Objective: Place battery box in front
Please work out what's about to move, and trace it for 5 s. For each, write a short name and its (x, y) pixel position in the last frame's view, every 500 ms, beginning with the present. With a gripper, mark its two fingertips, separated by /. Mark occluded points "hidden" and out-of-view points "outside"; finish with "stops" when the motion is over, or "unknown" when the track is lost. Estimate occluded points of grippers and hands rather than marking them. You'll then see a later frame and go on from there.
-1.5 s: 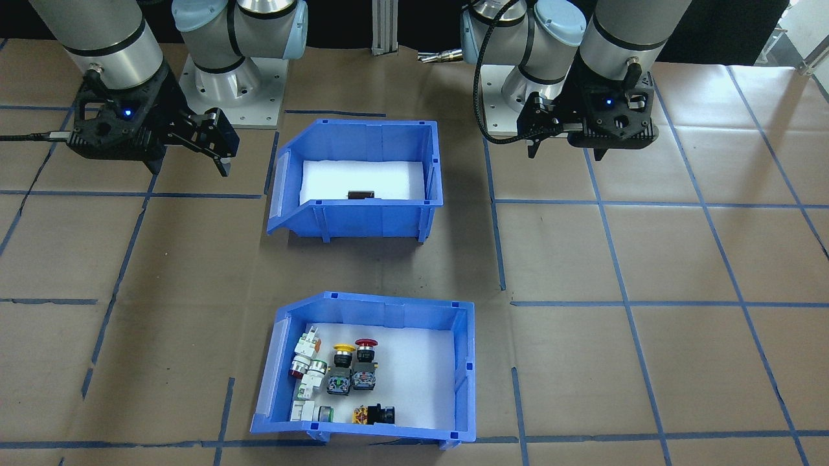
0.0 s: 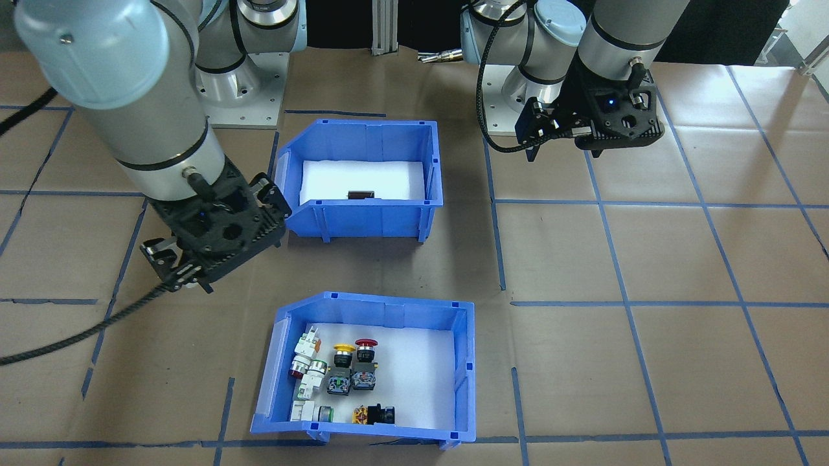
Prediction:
blue bin with push buttons: (367, 369) (367, 369) (367, 369) (367, 369) (367, 370) (370, 378) (359, 391) (304, 383) (220, 346) (135, 308) (104, 274)
left gripper: (209, 291)/(278, 245) (277, 309)/(318, 267) (339, 326)/(354, 288) (358, 334)/(368, 294) (377, 342)/(382, 300) (388, 344)/(390, 314) (372, 341)/(373, 329) (313, 330)/(315, 319) (222, 291)/(227, 281) (132, 252)/(139, 243) (98, 219)/(106, 210)
right gripper: (531, 160)/(597, 157) (516, 145)/(565, 132) (498, 131)/(530, 111) (458, 129)/(482, 108) (418, 127)/(433, 105) (390, 126)/(398, 104) (381, 131)/(384, 110) (380, 142)/(382, 121) (376, 144)/(378, 128) (373, 146)/(374, 135) (387, 150)/(388, 141)

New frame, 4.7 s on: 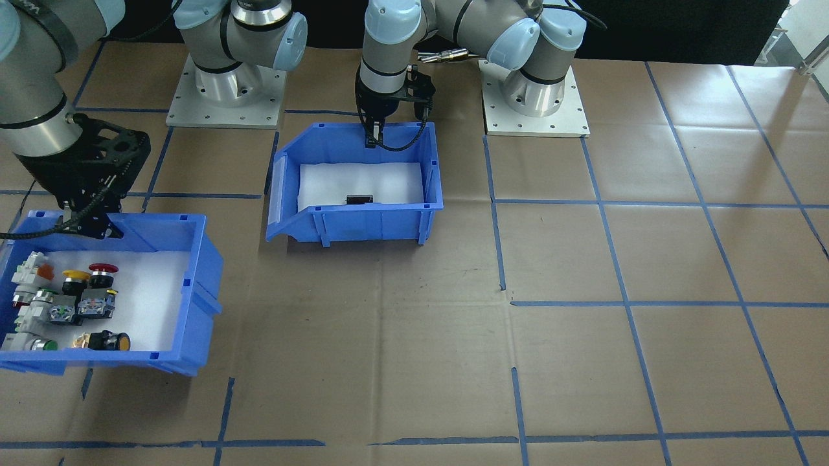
blue bin with black batteries: (358, 184) (379, 189) (400, 200) (419, 248) (438, 295) (425, 338) (374, 375) (350, 391) (345, 392) stops
blue bin with push buttons: (104, 294) (105, 263) (107, 235) (109, 233) (111, 231) (115, 229) (122, 225) (130, 221) (140, 215) (150, 209) (188, 199)
left gripper: (98, 238)/(106, 229) (98, 207)/(106, 199) (99, 180)/(106, 172) (101, 178)/(108, 171) (104, 177)/(110, 169) (108, 175)/(114, 167) (115, 173)/(120, 165) (123, 169)/(129, 162) (133, 165)/(138, 157) (143, 160)/(148, 152) (183, 151)/(187, 143)
right gripper: (372, 146)/(373, 137) (395, 152)/(397, 143) (419, 162)/(420, 153) (441, 207)/(442, 197) (463, 251)/(463, 240) (452, 294)/(453, 282) (401, 334)/(402, 321) (381, 355)/(382, 335) (383, 361)/(385, 330) (385, 368)/(387, 325) (425, 315)/(450, 283)

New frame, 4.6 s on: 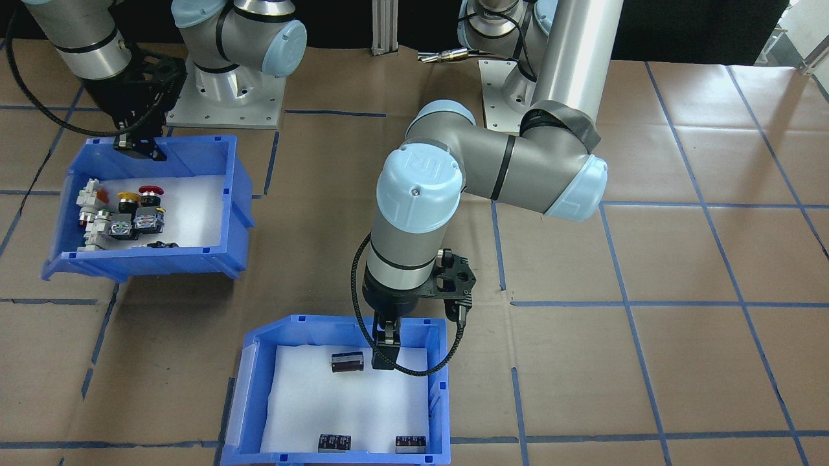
blue bin with push buttons: (152, 208) (192, 198) (232, 187) (268, 184) (302, 187) (335, 190) (341, 193) stops
left gripper: (144, 159)/(149, 151) (188, 150)/(191, 142) (232, 141)/(234, 133) (272, 140)/(273, 132) (309, 144)/(309, 136) (345, 148)/(345, 141) (350, 154)/(350, 139) (351, 159)/(352, 137) (340, 154)/(349, 126) (281, 160)/(313, 136) (220, 165)/(277, 147)
right gripper: (385, 369)/(387, 325) (430, 308)/(458, 278) (475, 247)/(528, 230) (501, 208)/(565, 199) (514, 183)/(578, 179) (526, 157)/(591, 158) (527, 153)/(591, 156) stops

